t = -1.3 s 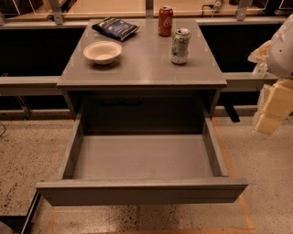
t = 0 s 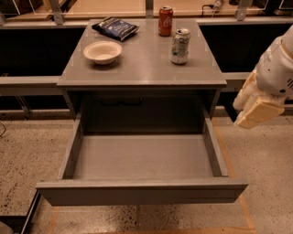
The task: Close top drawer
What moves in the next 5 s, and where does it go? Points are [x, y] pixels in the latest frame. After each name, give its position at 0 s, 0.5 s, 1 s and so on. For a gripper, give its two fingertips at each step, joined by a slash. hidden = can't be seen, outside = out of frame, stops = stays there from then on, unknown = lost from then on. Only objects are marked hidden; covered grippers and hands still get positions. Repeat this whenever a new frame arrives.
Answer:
gray top drawer: [142, 149] [142, 149] [142, 149] [142, 149] [142, 149] [142, 149] [142, 142] [142, 142] [142, 133] [142, 133] [142, 128]
robot gripper with yellow fingers: [235, 106]/[238, 124] [231, 140]/[232, 150] [227, 159]/[228, 165] [222, 162]/[224, 169] [211, 176]/[213, 183] [206, 191]/[208, 198] [203, 193]/[205, 200] [202, 190]/[205, 196] [202, 181]/[205, 186] [203, 180]/[205, 185] [200, 171]/[203, 176]

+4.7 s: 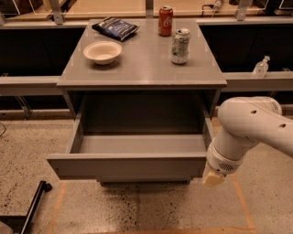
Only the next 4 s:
gray top drawer: [142, 133] [142, 125] [142, 123] [142, 117] [142, 114] [142, 111] [142, 109] stops
robot gripper with yellow fingers: [203, 180]/[206, 185] [199, 167]/[201, 172] [199, 161]/[201, 166] [197, 154]/[199, 159] [195, 149]/[197, 153] [194, 143]/[195, 148] [193, 141]/[194, 145] [192, 140]/[193, 144] [186, 137]/[188, 141]

